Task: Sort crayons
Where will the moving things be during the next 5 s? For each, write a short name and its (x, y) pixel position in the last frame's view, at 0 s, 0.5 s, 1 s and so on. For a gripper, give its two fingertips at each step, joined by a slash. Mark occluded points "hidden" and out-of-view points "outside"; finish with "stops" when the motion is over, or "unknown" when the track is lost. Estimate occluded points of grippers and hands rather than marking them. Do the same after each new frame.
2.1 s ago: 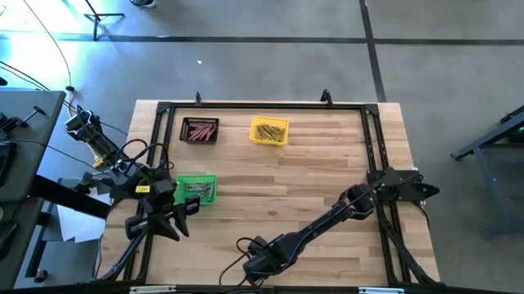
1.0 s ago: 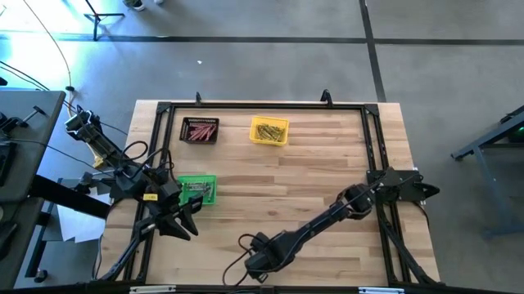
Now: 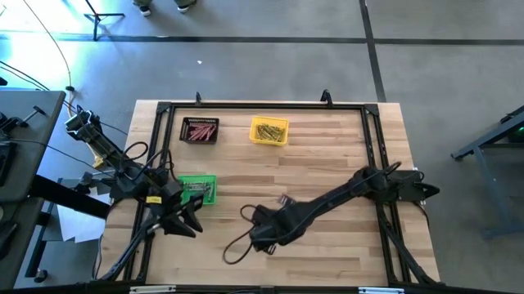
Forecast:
robot's left gripper: (201, 233)/(195, 237) (212, 218)/(208, 223) (214, 214)/(211, 219) (209, 153)/(210, 159) (190, 125)/(193, 130) (183, 121)/(185, 127) (170, 110)/(173, 115) (167, 111)/(170, 115) (167, 110)/(169, 115) (165, 108)/(167, 112) (162, 104)/(164, 107)
robot's right gripper: (270, 225)/(270, 225) (286, 177)/(286, 176) (278, 148)/(278, 147) (272, 127)/(273, 127) (271, 129)/(272, 128) (268, 131)/(272, 128) (265, 130)/(269, 126) (272, 133)/(275, 130) (296, 134)/(296, 131) (295, 164)/(297, 162) (297, 176)/(298, 172)

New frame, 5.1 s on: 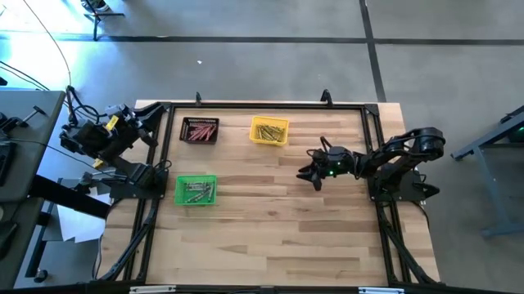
robot's right gripper: (297, 176)/(298, 172) (296, 176)/(297, 172) (303, 171)/(304, 167) (317, 159)/(316, 154) (341, 152)/(338, 146) (357, 150)/(353, 143) (363, 150)/(359, 143) (354, 151)/(351, 144) (331, 164)/(329, 159) stops

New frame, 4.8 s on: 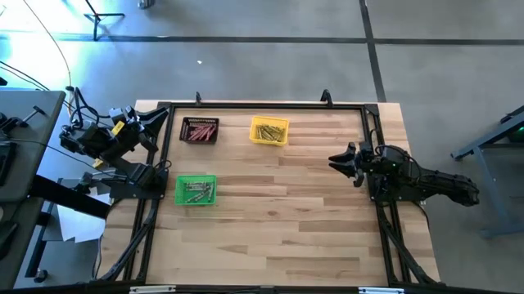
robot's left gripper: (167, 109)/(168, 112) (167, 109)/(168, 112) (183, 140)/(182, 145) (182, 161)/(180, 167) (187, 157)/(186, 163) (197, 151)/(197, 156) (200, 145)/(200, 150) (205, 149)/(205, 154) stops

